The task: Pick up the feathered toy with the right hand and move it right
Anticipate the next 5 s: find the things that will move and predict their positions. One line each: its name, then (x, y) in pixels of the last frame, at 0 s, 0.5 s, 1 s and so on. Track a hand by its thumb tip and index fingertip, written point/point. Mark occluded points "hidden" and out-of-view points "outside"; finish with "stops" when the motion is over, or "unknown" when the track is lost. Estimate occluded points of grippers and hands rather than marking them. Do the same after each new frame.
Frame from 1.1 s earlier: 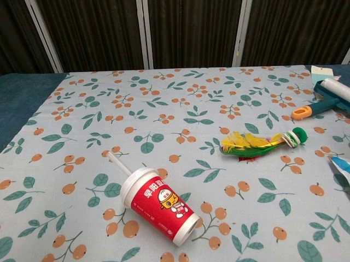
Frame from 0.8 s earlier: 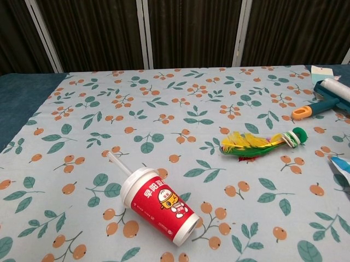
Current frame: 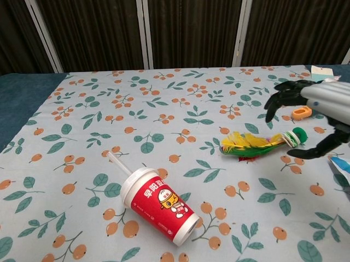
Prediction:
colorful feathered shuttlecock: (261, 145) (261, 145) (261, 145) (261, 145) (261, 145) (259, 141) (252, 119) (251, 83) (274, 88) (274, 88) (285, 92)
right robot hand: (288, 153)/(267, 121) (244, 142)/(232, 122) (236, 144)/(226, 126) (230, 146)/(226, 135) (226, 150)/(226, 140) (226, 142)/(224, 133) (237, 110)/(230, 98) (261, 53)/(264, 45) (272, 59)/(275, 51) (279, 60)/(283, 53) (288, 65)/(289, 56)

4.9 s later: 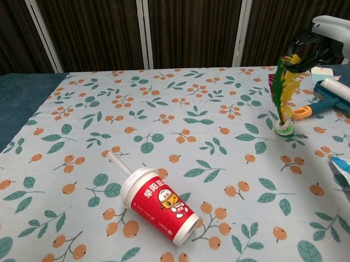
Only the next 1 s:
colorful feathered shuttlecock: (284, 93) (290, 90) (309, 96)
right robot hand: (285, 65)/(288, 57) (299, 64)/(293, 51) (328, 68)/(317, 35)

